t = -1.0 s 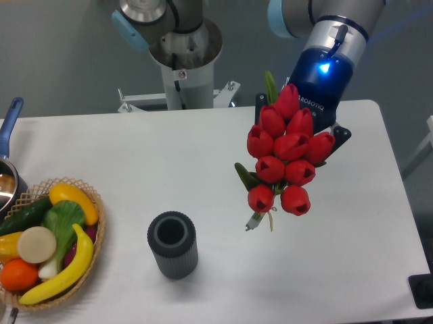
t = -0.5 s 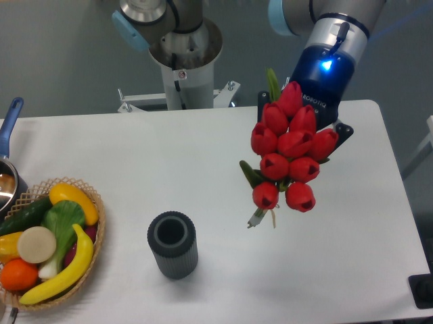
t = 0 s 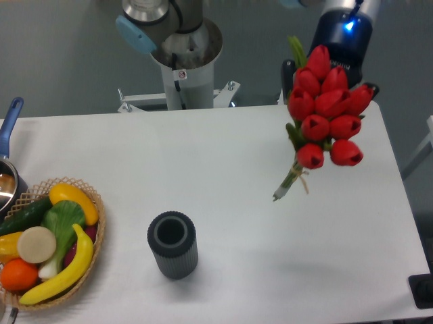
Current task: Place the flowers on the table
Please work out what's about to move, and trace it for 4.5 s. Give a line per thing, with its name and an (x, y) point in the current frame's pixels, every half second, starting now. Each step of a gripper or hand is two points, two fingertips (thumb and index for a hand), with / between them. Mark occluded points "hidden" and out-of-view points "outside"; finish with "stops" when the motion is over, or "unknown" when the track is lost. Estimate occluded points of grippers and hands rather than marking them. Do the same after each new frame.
red tulip bouquet: (325, 114) (335, 113) (317, 142) (300, 170) (304, 178) (292, 189) (283, 198) (296, 214) (329, 228) (322, 225)
dark ribbed cylindrical vase: (173, 244) (173, 244) (173, 244) (173, 244) (173, 244) (153, 222) stops
human hand: outside outside outside outside (162, 300)/(164, 281) (141, 276)/(147, 257) outside outside outside outside
gripper: (327, 141)/(299, 133) (337, 135)/(311, 132) (321, 156)/(298, 155) (315, 168)/(296, 165) (325, 169)/(307, 166) (311, 180)/(295, 175) (301, 191)/(286, 185) (310, 198)/(278, 184) (323, 179)/(286, 168) (343, 146)/(305, 133)

